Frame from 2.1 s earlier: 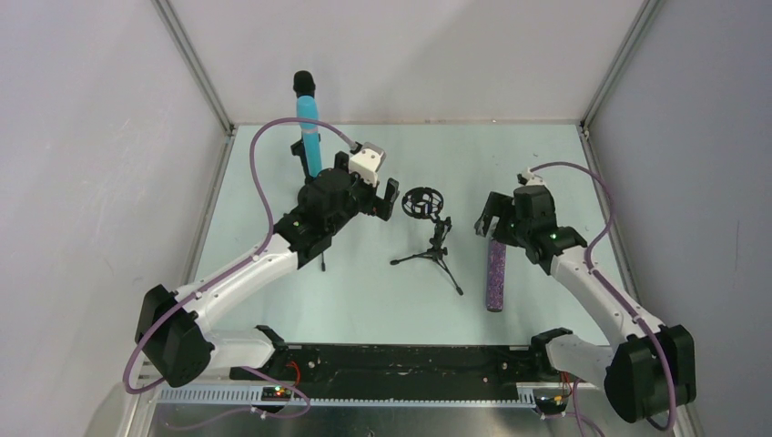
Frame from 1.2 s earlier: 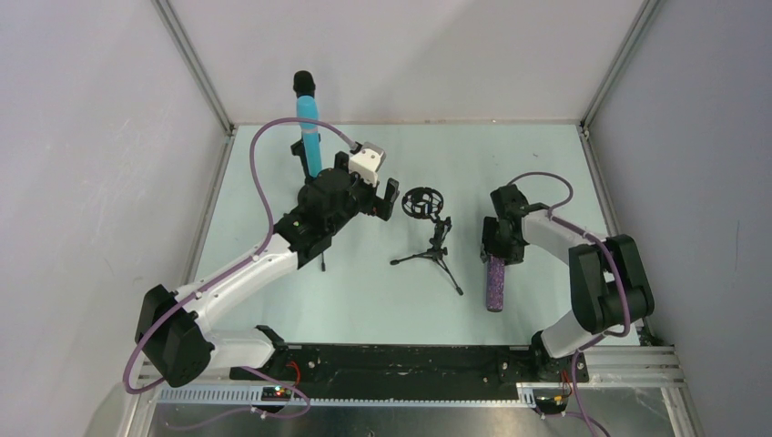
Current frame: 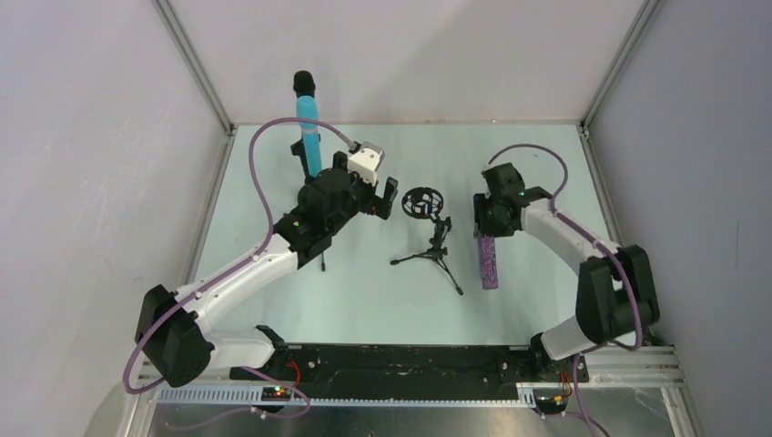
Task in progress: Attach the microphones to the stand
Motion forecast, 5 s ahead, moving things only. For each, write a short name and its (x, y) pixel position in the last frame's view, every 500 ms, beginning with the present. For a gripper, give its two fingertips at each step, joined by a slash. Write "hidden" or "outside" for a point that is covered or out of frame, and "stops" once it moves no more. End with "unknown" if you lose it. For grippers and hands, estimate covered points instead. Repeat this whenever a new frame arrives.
purple glitter microphone: (486, 239) (496, 198) (496, 183) (497, 168) (475, 164) (444, 167) (429, 160) (420, 153) stops
robot's right gripper: (477, 234)/(492, 234) (485, 190)/(500, 188) (498, 173)/(514, 168) (491, 162)/(506, 156) (455, 164)/(468, 152) (430, 170)/(442, 155) (414, 159)/(425, 145) (407, 152)/(418, 140) (413, 147)/(424, 137) (414, 151)/(425, 142) (410, 155)/(420, 145)

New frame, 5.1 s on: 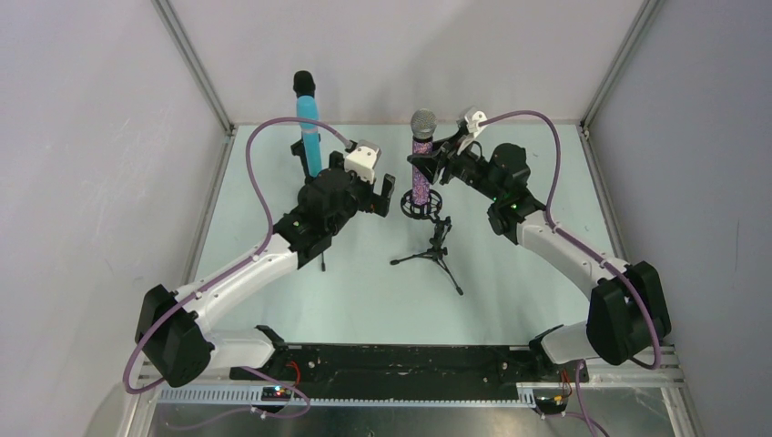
purple glitter microphone: (422, 156) (421, 165) (420, 176) (419, 183) (418, 191) (417, 200) stops
robot's left gripper: (359, 172)/(393, 186) (357, 171)/(391, 186) (357, 171)/(391, 186) (357, 171)/(391, 186) (357, 171)/(391, 186) (353, 170)/(388, 185) (349, 164)/(384, 181) (315, 174)/(351, 185) (292, 228)/(325, 223) (277, 236)/(312, 231) (270, 229)/(306, 226)
robot's right gripper: (410, 155)/(420, 145) (409, 165)/(419, 155) (408, 177)/(417, 166) (407, 184)/(415, 173) (402, 189)/(421, 166) (409, 182)/(429, 158) (443, 180)/(467, 153) (468, 205)/(497, 184) (475, 222)/(506, 206) (484, 236)/(517, 228) (488, 237)/(520, 232)

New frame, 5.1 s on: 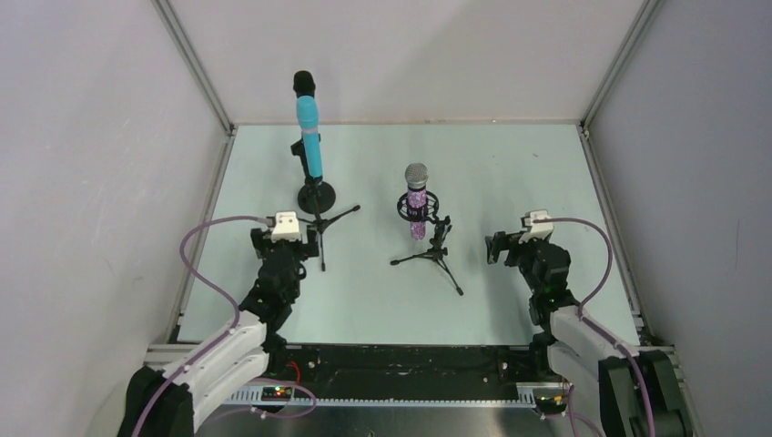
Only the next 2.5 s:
robot's left gripper: (270, 229)/(305, 226) (256, 225)/(291, 218) (253, 219)/(288, 213) stops
robot's right gripper: (487, 236)/(520, 231) (486, 221)/(517, 215) (485, 222)/(516, 216) (489, 230)/(521, 224) (503, 226)/(536, 223) (511, 215)/(544, 216)

